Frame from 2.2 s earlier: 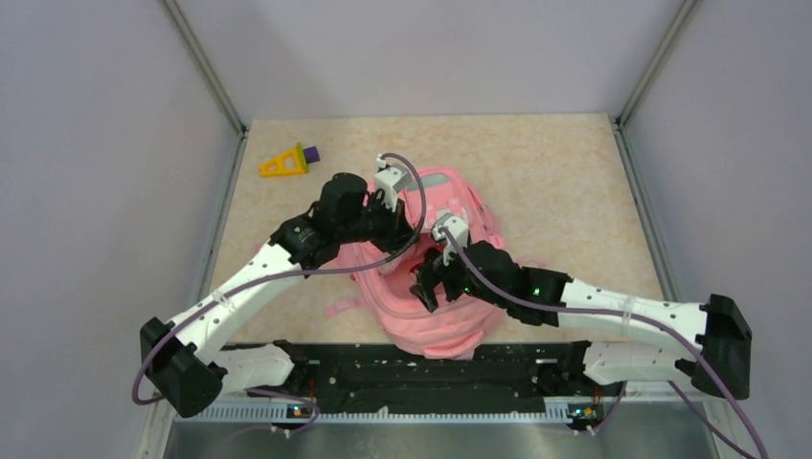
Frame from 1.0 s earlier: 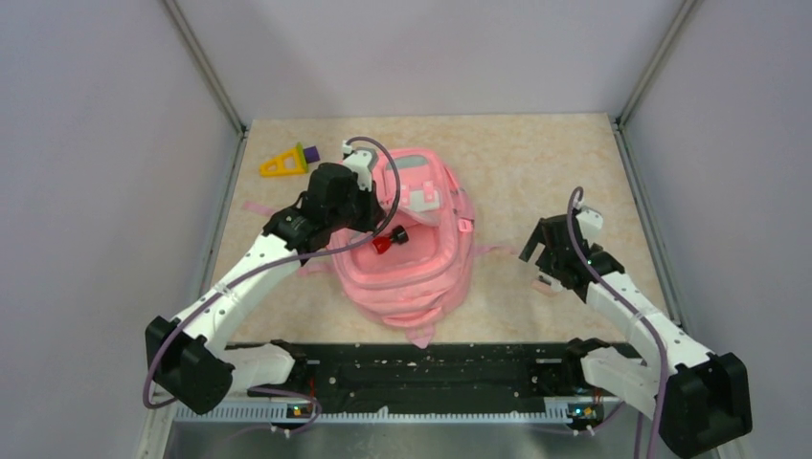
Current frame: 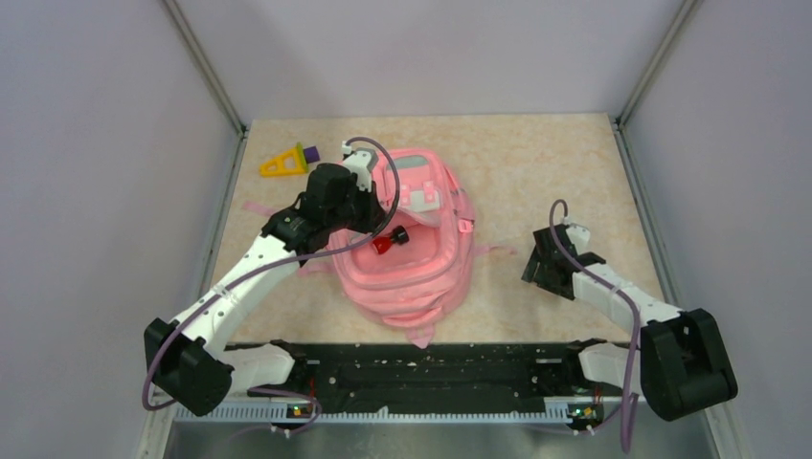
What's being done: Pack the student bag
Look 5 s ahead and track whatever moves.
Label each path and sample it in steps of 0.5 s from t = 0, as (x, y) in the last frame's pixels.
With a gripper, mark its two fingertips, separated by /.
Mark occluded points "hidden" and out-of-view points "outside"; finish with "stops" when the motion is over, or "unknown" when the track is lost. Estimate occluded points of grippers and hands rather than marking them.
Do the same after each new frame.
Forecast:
pink backpack: (405, 241) (405, 241) (405, 241) (405, 241) (405, 241) (402, 239) (398, 234) (395, 232) stops
robot's left gripper: (384, 214)/(384, 214) (385, 215)/(385, 215) (389, 217)/(389, 217) (390, 219)/(390, 219) (390, 220)/(390, 220) (392, 221)/(392, 221) (392, 217)/(392, 217) (391, 218)/(391, 218) (394, 220)/(399, 222) (346, 233)/(379, 242) (330, 261)/(361, 259)
robot's right gripper: (533, 278)/(560, 289) (524, 272)/(547, 279) (445, 248)/(468, 241) (401, 255)/(423, 244) (406, 257)/(429, 248) (404, 247)/(427, 240) (390, 230)/(417, 222) (393, 241)/(427, 226) (412, 244)/(445, 229) (436, 253)/(468, 242) (438, 257)/(466, 258)

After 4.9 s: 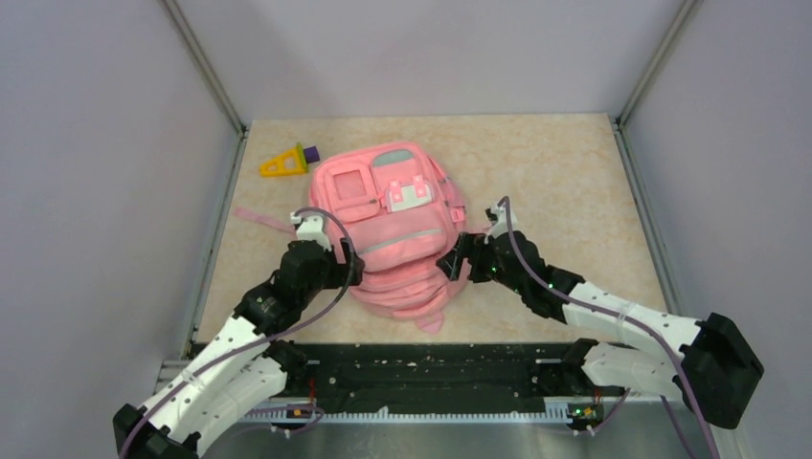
pink backpack: (391, 231) (391, 231) (392, 226) (397, 211) (397, 209) (397, 209) (397, 209) (397, 209) (398, 210) (403, 213) (403, 214)
robot's left gripper: (328, 263)/(362, 262) (346, 253)/(367, 254) (380, 259)/(393, 262) (386, 246)/(407, 256) (372, 239)/(393, 253) (371, 242)/(386, 256) (378, 244)/(385, 251) (388, 254)/(388, 254) (398, 268)/(398, 268) (431, 276)/(431, 276) (404, 252)/(427, 255)
robot's right gripper: (438, 260)/(467, 259) (428, 242)/(455, 246) (435, 233)/(437, 233) (449, 204)/(450, 204) (449, 202)/(450, 202) (450, 202)/(451, 202) (450, 203)/(451, 203) (450, 202)/(451, 202) (453, 205)/(454, 205) (458, 206)/(459, 206) (471, 201)/(493, 202)

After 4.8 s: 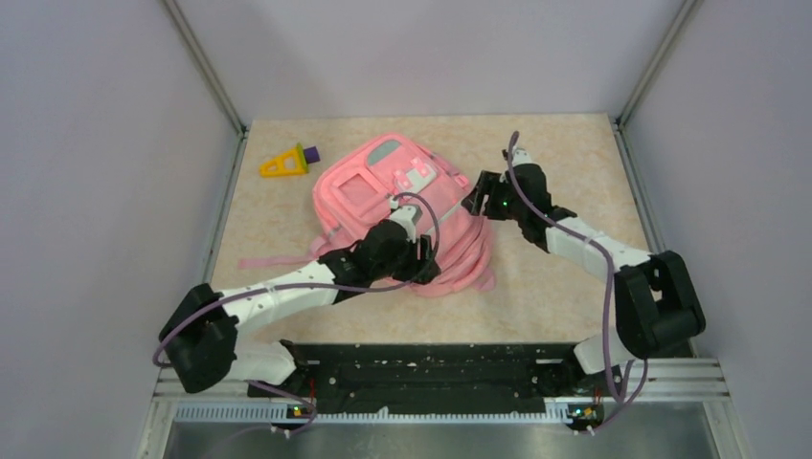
robot's left gripper: (418, 265)/(438, 269) (383, 247)/(406, 245) (389, 245)/(404, 242) (394, 245)/(398, 244) (392, 243)/(392, 243) (386, 240)/(386, 240) (393, 230)/(420, 246) (413, 228)/(436, 249) (442, 229)/(465, 257) (455, 220)/(476, 243) (456, 232)/(456, 232)
robot's right gripper: (464, 202)/(483, 204) (450, 239)/(470, 236) (428, 279)/(444, 274) (424, 270)/(430, 268) (443, 258)/(444, 257) (475, 222)/(476, 222) (476, 219)/(476, 219) (484, 212)/(485, 211) stops

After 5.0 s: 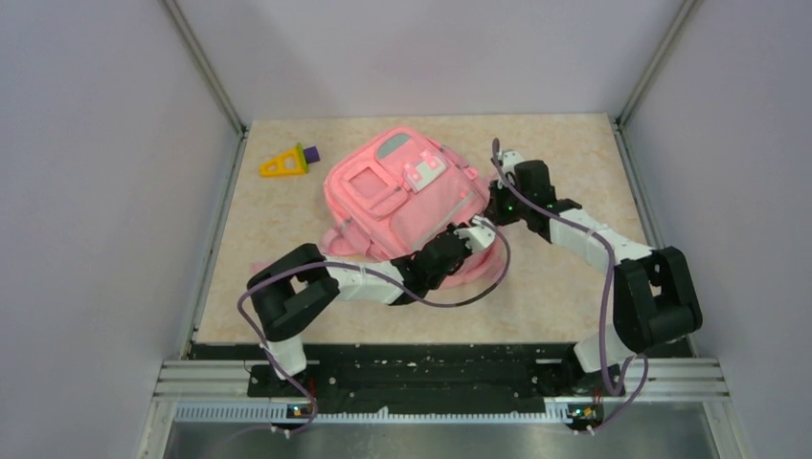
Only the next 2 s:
pink backpack: (412, 207) (404, 218) (396, 221) stops
robot's left gripper: (458, 230)/(458, 230) (433, 251)/(433, 251) (418, 252)/(433, 266) (368, 212)/(399, 220) (279, 196)/(316, 187)
robot's right gripper: (487, 212)/(487, 212) (468, 218)/(468, 217) (454, 213)/(466, 205) (509, 178)/(540, 175) (556, 176)/(599, 180)

